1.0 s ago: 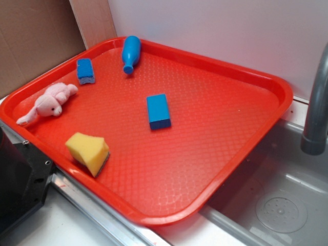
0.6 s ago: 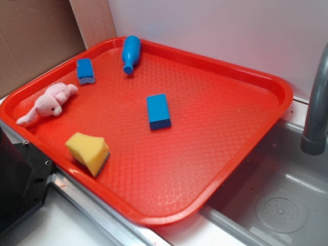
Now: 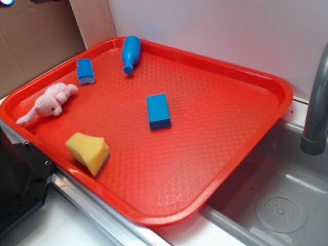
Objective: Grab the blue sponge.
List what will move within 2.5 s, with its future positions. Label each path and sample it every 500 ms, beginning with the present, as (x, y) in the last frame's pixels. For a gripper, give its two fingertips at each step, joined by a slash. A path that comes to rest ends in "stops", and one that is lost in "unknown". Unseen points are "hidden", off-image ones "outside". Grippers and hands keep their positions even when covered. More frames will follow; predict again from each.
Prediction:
robot's right gripper: (8, 3)/outside (41, 32)/(79, 23) (56, 59)/(91, 50) (72, 76)/(104, 66) (78, 77)/(100, 70) (81, 65)/(103, 61)

